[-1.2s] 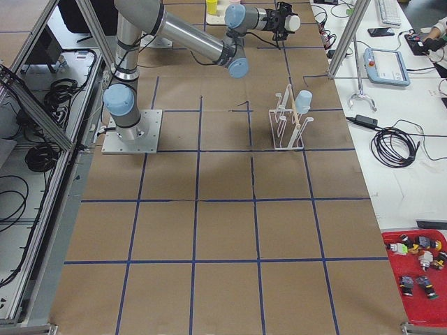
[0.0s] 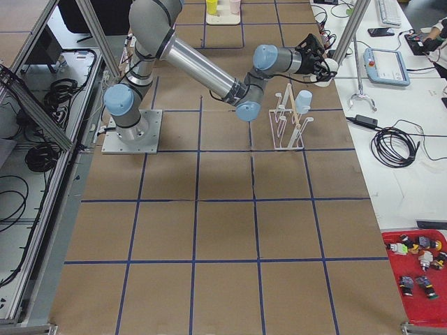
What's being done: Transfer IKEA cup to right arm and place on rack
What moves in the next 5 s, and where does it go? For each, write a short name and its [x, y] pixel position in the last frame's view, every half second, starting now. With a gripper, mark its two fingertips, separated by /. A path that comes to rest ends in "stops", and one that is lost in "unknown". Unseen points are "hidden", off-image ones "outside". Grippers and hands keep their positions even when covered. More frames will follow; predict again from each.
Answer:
white cup: [326, 72] [324, 86] [323, 100] [321, 112] [315, 114] [307, 123] stops
robot's right gripper: [329, 63]/[336, 74] [332, 83]/[340, 94] [328, 97]/[335, 108] [324, 104]/[330, 116] [318, 106]/[323, 118] [314, 106]/[320, 121] [315, 101]/[322, 118] [314, 89]/[319, 107] [294, 63]/[299, 79] [271, 48]/[274, 62] [242, 35]/[243, 47]

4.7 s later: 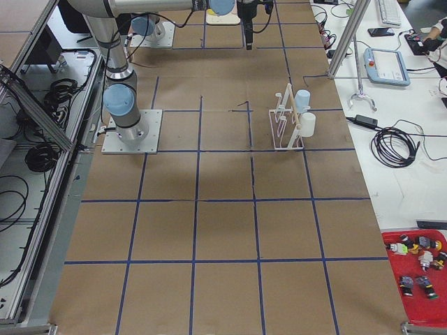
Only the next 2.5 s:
robot's right gripper: [248, 38]/[249, 50] [242, 37]/[243, 48] [239, 39]/[240, 51] [234, 45]/[235, 58] stops

